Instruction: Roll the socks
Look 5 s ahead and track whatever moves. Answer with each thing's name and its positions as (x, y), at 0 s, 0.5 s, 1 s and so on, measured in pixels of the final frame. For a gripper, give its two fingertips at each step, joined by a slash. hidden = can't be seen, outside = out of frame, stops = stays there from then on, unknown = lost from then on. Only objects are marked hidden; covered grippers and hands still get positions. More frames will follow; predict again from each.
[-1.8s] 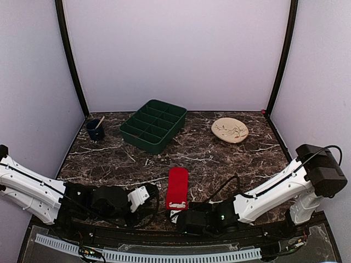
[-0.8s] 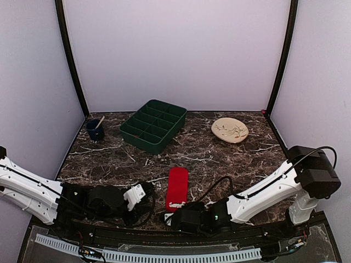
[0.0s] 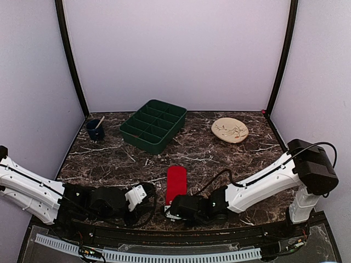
robot's left gripper: (149, 201)/(153, 208) (150, 202)/(155, 211) (156, 209)/(160, 220) (160, 208)/(163, 221) (167, 206)/(169, 219) (167, 206)/(168, 217) (168, 207)/(169, 216) (168, 211)/(169, 213) (168, 211)/(168, 213) stops
robot's right gripper: (183, 209)/(183, 207) (183, 211)/(183, 209) (179, 211)/(179, 209) (178, 213)/(178, 212) (178, 216)/(178, 214) (178, 216)/(178, 215) (177, 216)/(177, 215) (177, 216)/(178, 214) (178, 215)/(180, 208) (183, 213)/(186, 206) (190, 208)/(194, 199)

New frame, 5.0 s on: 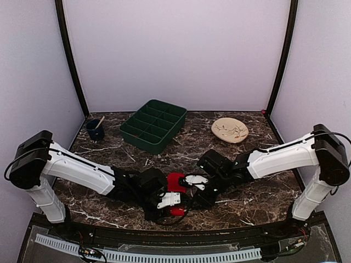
red socks: (176, 194) (176, 196) (175, 196) (175, 197) (174, 197) (175, 196) (177, 194) (179, 193) (180, 194) (182, 195) (185, 197)
robot's left gripper: (170, 214)/(170, 215) (169, 216)/(169, 217) (169, 217)/(169, 217) (168, 216)/(168, 217) (168, 217)/(168, 217) (167, 217)/(167, 217) (164, 209)/(165, 211) (159, 197)/(161, 201) (151, 184)/(155, 189) (157, 185)/(161, 192) (165, 198)/(167, 207)
robot's right gripper: (191, 207)/(195, 199) (193, 209)/(197, 199) (191, 218)/(195, 207) (180, 221)/(182, 210) (177, 220)/(177, 212) (176, 218)/(176, 214) (176, 215)/(176, 212) (177, 214)/(178, 211) (180, 213)/(180, 210) (182, 214)/(183, 212) (185, 217)/(186, 215)

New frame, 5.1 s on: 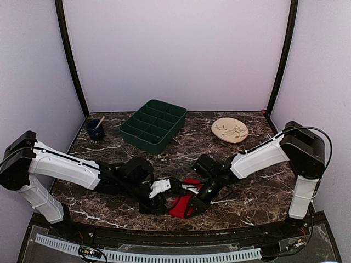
robot's left gripper: (166, 203)/(168, 212) (174, 209)/(173, 219) (175, 210)/(173, 219) (176, 212)/(175, 217) (176, 214)/(175, 216) stops
robot's right gripper: (185, 217)/(186, 216) (185, 218)/(186, 217) (185, 218)/(186, 217) (186, 218)/(186, 218) (186, 218)/(188, 216) (193, 211)/(195, 209) (200, 205)/(204, 203) (202, 206)/(206, 200) (191, 217)/(195, 207) (186, 219)/(189, 208) (186, 219)/(188, 209)

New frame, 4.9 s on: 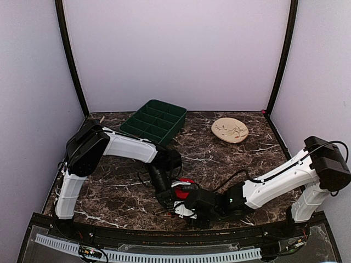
robot's left gripper: (174, 214)/(174, 214) (173, 214)/(174, 215) (173, 213)/(173, 214) (168, 209)/(169, 211) (162, 200)/(163, 202) (158, 190)/(160, 193) (163, 197)/(164, 202) (167, 196)/(168, 203) (172, 205)/(172, 213) (174, 209)/(174, 217) (177, 210)/(176, 218)
robot's right gripper: (186, 219)/(188, 209) (185, 215)/(186, 210) (186, 215)/(186, 212) (186, 213)/(186, 211) (186, 213)/(187, 211) (186, 214)/(187, 212) (187, 215)/(187, 213) (187, 216)/(187, 215) stops

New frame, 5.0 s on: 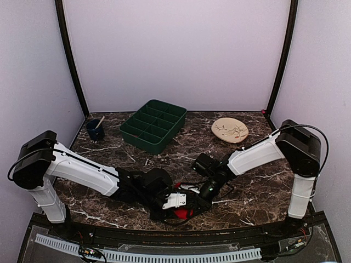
red socks: (182, 201) (182, 201) (181, 201) (180, 200) (180, 200) (179, 201) (177, 204) (175, 206) (173, 207) stops
robot's left gripper: (177, 210)/(176, 218) (176, 213)/(176, 219) (177, 216)/(177, 218) (177, 216)/(177, 218) (174, 215)/(174, 216) (174, 216)/(174, 217) (172, 218)/(172, 219) (170, 219)/(170, 220) stops
robot's right gripper: (188, 217)/(188, 216) (188, 218)/(188, 217) (188, 218)/(189, 216) (190, 215)/(191, 213) (192, 209)/(194, 206) (196, 200)/(200, 196) (193, 206)/(197, 199) (190, 213)/(192, 205) (183, 218)/(185, 208) (182, 222)/(183, 213) (182, 222)/(182, 216)

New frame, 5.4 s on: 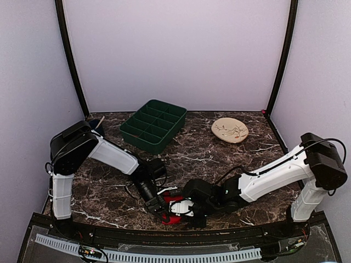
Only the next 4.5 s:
robot's left gripper: (167, 221)/(168, 222) (163, 219)/(164, 220) (157, 213)/(159, 214) (152, 203)/(154, 205) (149, 189)/(152, 192) (148, 184)/(151, 189) (152, 192)/(154, 199) (159, 205)/(159, 214) (162, 213)/(162, 222) (161, 212)/(162, 221)

